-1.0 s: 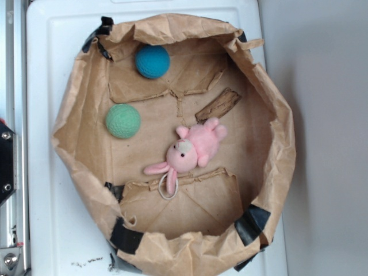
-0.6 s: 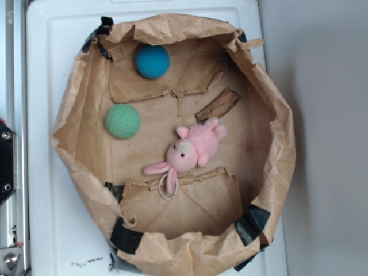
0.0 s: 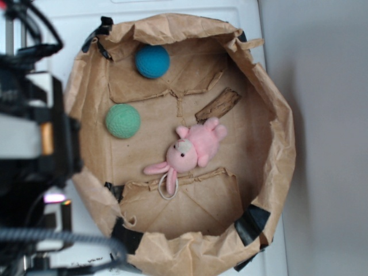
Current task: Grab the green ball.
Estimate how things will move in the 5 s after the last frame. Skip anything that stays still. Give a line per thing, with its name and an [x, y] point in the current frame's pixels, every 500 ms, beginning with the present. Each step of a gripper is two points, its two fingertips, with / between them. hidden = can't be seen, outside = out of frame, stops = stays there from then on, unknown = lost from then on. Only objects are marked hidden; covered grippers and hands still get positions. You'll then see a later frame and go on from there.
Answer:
green ball: [123, 121] hidden hidden hidden hidden hidden [123, 121] [117, 122] [129, 134] [135, 129] [133, 135]
black robot gripper: [60, 221]/[55, 95] [116, 181]/[114, 81] [138, 169]/[136, 85] [140, 169]/[137, 88] [142, 163]/[140, 92] [142, 157]/[141, 93] [141, 150]/[141, 92] [129, 148]/[132, 92] [122, 144]/[132, 89] [123, 147]/[133, 92] [127, 151]/[137, 103]

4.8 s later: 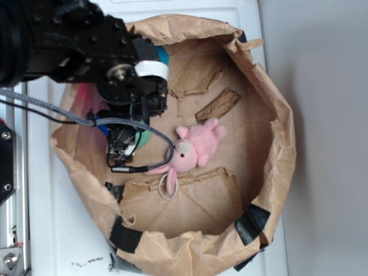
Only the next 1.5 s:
blue ball: [152, 61] [155, 64] [156, 68] [155, 70]
black robot gripper: [122, 150]/[133, 95] [132, 153]/[140, 112] [135, 155]/[140, 122] [135, 155]/[141, 122]

